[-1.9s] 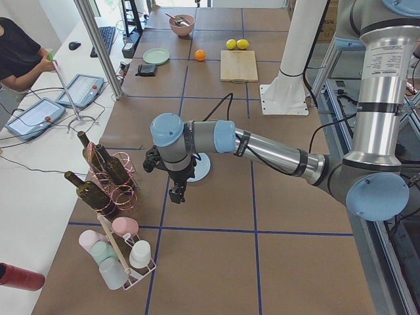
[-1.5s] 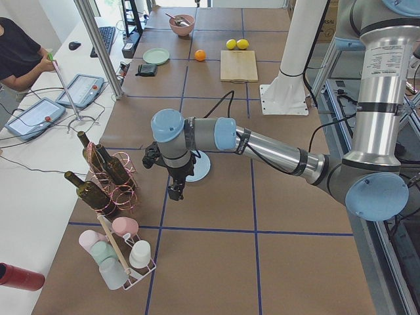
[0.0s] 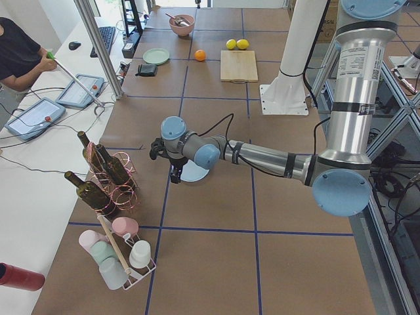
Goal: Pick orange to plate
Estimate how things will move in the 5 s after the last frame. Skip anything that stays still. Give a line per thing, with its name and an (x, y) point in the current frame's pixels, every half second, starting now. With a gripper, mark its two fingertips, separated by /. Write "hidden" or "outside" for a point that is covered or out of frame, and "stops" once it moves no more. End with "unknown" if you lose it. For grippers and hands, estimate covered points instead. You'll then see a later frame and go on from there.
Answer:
light blue plate: (192, 167) (192, 167) (192, 167) (192, 167) (192, 167) (194, 150) (199, 123) (203, 96) (207, 94) stops
left gripper: (173, 183)/(178, 182) (179, 185)/(183, 183) (182, 186)/(186, 183) (183, 186)/(187, 183) (184, 186)/(187, 182) (187, 167)/(190, 163) (192, 137)/(195, 134) (197, 107)/(199, 104) (202, 105)/(204, 102) stops
right gripper: outside outside outside outside outside outside outside outside (198, 15)/(198, 12) (199, 25)/(199, 22) (201, 36)/(200, 33)

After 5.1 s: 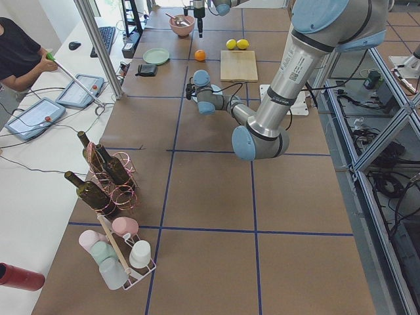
orange: (200, 55) (200, 55) (200, 55) (200, 55) (200, 55) (200, 57) (202, 69) (206, 81) (209, 89) stops
left gripper: (205, 106)/(207, 102) (205, 106)/(207, 102) (205, 106)/(207, 102) (204, 106)/(207, 103) (204, 106)/(206, 103) (201, 114)/(204, 112) (192, 139)/(197, 139) (188, 153)/(193, 153) (187, 157)/(192, 157) (186, 158)/(191, 158) (183, 166)/(188, 167)
right gripper: (201, 38)/(200, 35) (200, 46)/(200, 42) (200, 53)/(200, 49) (200, 57)/(200, 52) (200, 58)/(200, 53) (200, 59)/(200, 54) (201, 71)/(203, 66) (205, 83)/(207, 78) (207, 90)/(209, 85) (206, 89)/(208, 84) (202, 65)/(203, 61)

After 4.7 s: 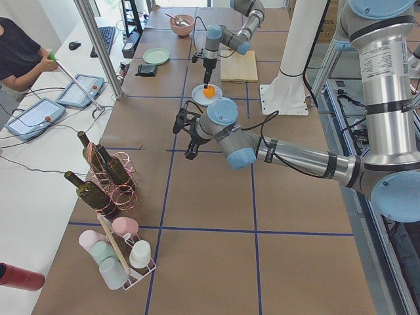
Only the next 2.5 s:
left gripper: (186, 158)/(191, 159) (182, 170)/(186, 171) (174, 185)/(180, 186) (165, 202)/(172, 202) (166, 206)/(172, 206) (166, 208)/(173, 209)
right gripper: (205, 89)/(207, 84) (200, 52)/(201, 49) outside outside outside outside

